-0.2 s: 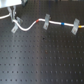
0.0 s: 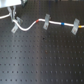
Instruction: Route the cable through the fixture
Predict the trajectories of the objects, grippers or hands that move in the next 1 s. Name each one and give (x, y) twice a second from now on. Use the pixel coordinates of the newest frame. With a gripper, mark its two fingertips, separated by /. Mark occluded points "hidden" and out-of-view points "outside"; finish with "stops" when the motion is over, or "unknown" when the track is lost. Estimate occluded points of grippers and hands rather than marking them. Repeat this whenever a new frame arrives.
robot gripper: (12, 22)/(14, 21) (12, 19)/(14, 18) (12, 17)/(14, 16)

